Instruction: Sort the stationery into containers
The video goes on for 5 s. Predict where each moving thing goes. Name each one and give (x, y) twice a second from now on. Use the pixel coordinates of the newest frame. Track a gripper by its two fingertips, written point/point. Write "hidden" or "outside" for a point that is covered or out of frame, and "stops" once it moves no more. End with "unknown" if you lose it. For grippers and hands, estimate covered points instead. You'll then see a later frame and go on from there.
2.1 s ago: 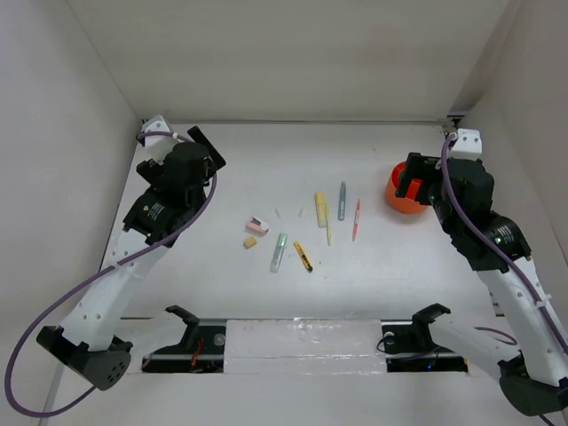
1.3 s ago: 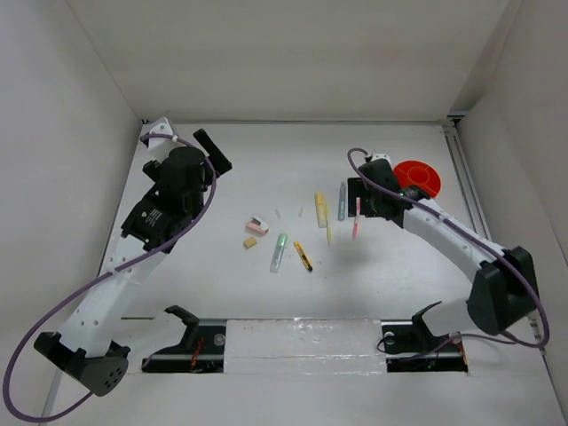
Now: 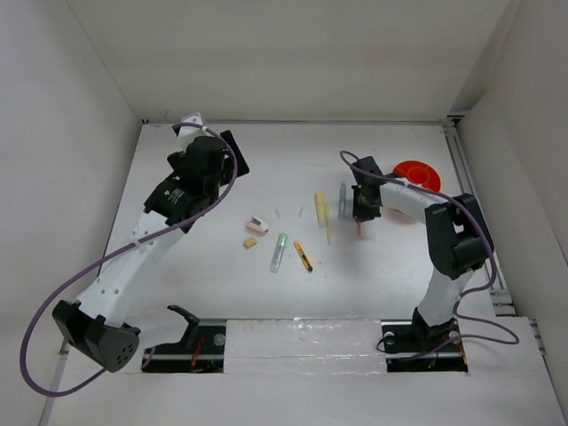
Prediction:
pink pen: (359, 217) (359, 207) (372, 192) (371, 201) (371, 204) (370, 204) (362, 207) (336, 214) (315, 217) (309, 216) (311, 211)
clear pen cap: (278, 213) (278, 213) (278, 213) (278, 213) (278, 213) (278, 213) (279, 213) (290, 193) (302, 171) stops
robot's left gripper: (204, 172)/(239, 158) (238, 158)/(272, 147) (259, 201)/(285, 189) (272, 207)/(290, 199) (275, 216)/(286, 210) (274, 214)/(279, 211) (275, 213)/(277, 212) (291, 190)/(292, 189) (300, 165)/(301, 164) stops
robot's right gripper: (361, 220)/(361, 220) (361, 209)/(361, 209) (373, 192)/(373, 192) (373, 203)/(373, 203) (372, 205)/(372, 205) (372, 205)/(372, 205) (368, 204)/(368, 204) (335, 217)/(335, 217) (311, 220)/(311, 220) (309, 218)/(309, 218) (310, 213)/(310, 213)

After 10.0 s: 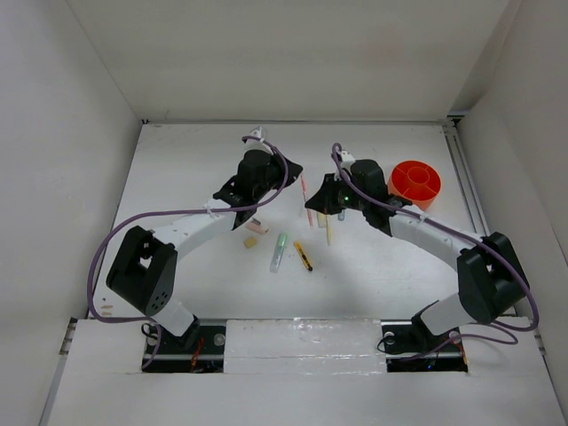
pink pen: (306, 201) (307, 197) (307, 192) (310, 185) (346, 175) (405, 163) (411, 164) (405, 165) (404, 166) (401, 172) (398, 177)
clear pen cap: (302, 172) (302, 174) (302, 171) hidden (347, 156) (408, 144) (414, 146) (409, 146) (407, 146) (405, 151) hidden
robot's left gripper: (299, 168)/(300, 167) (300, 170)/(302, 169) (300, 164)/(301, 164) (300, 164)/(318, 159) (274, 138)/(302, 124) (289, 155)/(317, 147) (299, 153)/(327, 148) (300, 155)/(328, 151) (300, 157)/(328, 153) (298, 162)/(325, 158) (292, 164)/(321, 155)
robot's right gripper: (306, 204)/(306, 204) (309, 197)/(309, 197) (308, 190)/(308, 190) (308, 187)/(308, 187) (347, 174)/(347, 174) (412, 158)/(412, 158) (410, 166)/(410, 166) (406, 167)/(406, 167) (403, 170)/(403, 170) (393, 171)/(403, 172) (362, 168)/(382, 167)

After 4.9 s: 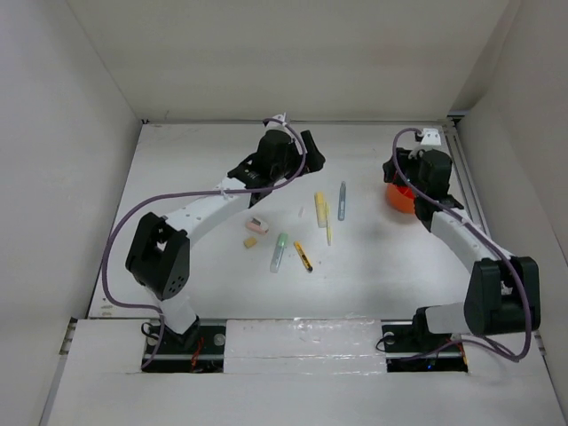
thin yellow pen: (328, 224) (328, 224) (328, 224) (331, 223) (332, 219) (339, 217) (353, 205) (357, 207) (361, 209) (363, 211) (351, 216)
robot's left gripper: (294, 165)/(323, 158) (283, 164)/(312, 153) (279, 176)/(308, 166) (279, 175)/(308, 166) (279, 176)/(308, 167) (281, 183)/(310, 175) (287, 203)/(304, 201) (290, 209)/(304, 210) (291, 211)/(299, 210) (293, 214)/(300, 214) (295, 214)/(297, 214)
robot's right gripper: (382, 164)/(399, 165) (326, 218)/(340, 216) (323, 232)/(334, 231) (325, 227)/(333, 226) (331, 218)/(333, 218) (337, 222)/(337, 222) (359, 196)/(359, 196) (363, 204)/(363, 204) stops

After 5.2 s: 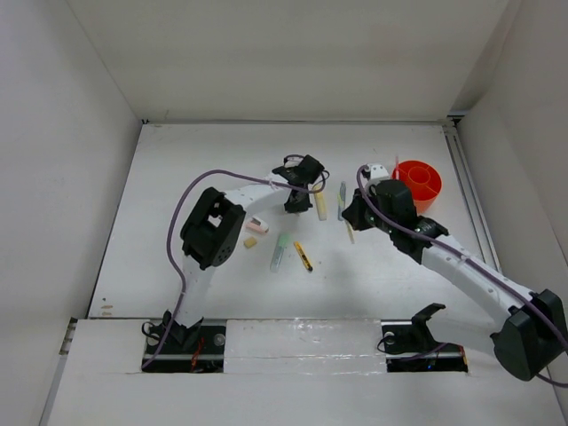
thin yellow pen: (345, 218) (319, 227) (317, 217) (319, 213) (320, 211) (318, 208) (317, 203) (313, 198) (308, 190) (307, 183) (340, 166)
clear pen cap: (299, 212) (308, 162) (311, 170) (312, 171) (312, 173) (312, 174) (312, 175) (310, 173) (306, 166) (304, 159) (338, 143)
robot's left gripper: (298, 210)/(299, 210) (305, 158)/(307, 157) (309, 165)/(311, 165) (309, 167)/(311, 167) (309, 168)/(311, 168) (310, 169)/(311, 169) (310, 170)/(312, 170) (308, 168)/(309, 168) (304, 160)/(305, 160) (302, 152)/(303, 152) (285, 144)/(312, 139)
robot's right gripper: (344, 212)/(344, 212) (316, 221)/(316, 221) (314, 211)/(314, 211) (317, 206)/(317, 206) (317, 205)/(317, 205) (316, 200)/(316, 200) (316, 196)/(316, 196) (313, 191)/(313, 191) (306, 180)/(306, 180) (306, 171)/(306, 171) (312, 173)/(312, 173)

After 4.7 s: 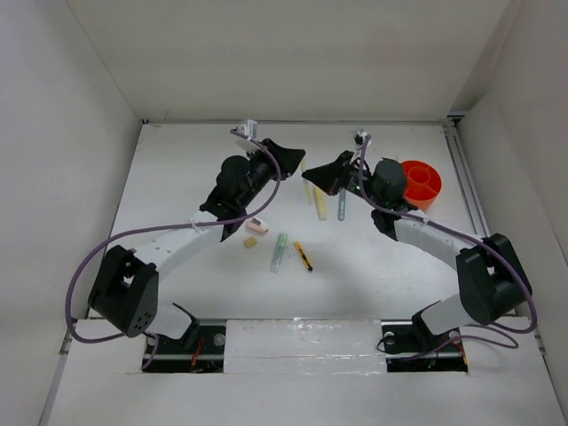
thin yellow pen: (305, 180) (366, 156) (401, 149) (404, 159) (403, 164) (402, 170) hidden (401, 174) hidden hidden hidden
clear pen cap: (303, 158) (365, 132) (402, 127) (406, 138) (406, 144) (404, 150) hidden (403, 157) hidden hidden hidden
robot's left gripper: (299, 151)/(304, 151) (263, 132)/(291, 122) (273, 147)/(302, 140) (283, 150)/(311, 146) (284, 151)/(313, 147) (285, 151)/(313, 147) (284, 158)/(315, 148) (275, 168)/(306, 156) (298, 189)/(327, 182) (305, 202)/(334, 197) (304, 211)/(332, 205)
robot's right gripper: (303, 172)/(303, 172) (358, 158)/(358, 158) (409, 144)/(409, 144) (403, 156)/(403, 156) (403, 163)/(403, 163) (398, 166)/(411, 167) (372, 165)/(401, 167) (330, 202)/(356, 199) (341, 194)/(371, 194) (350, 195)/(380, 194) (352, 200)/(380, 198)

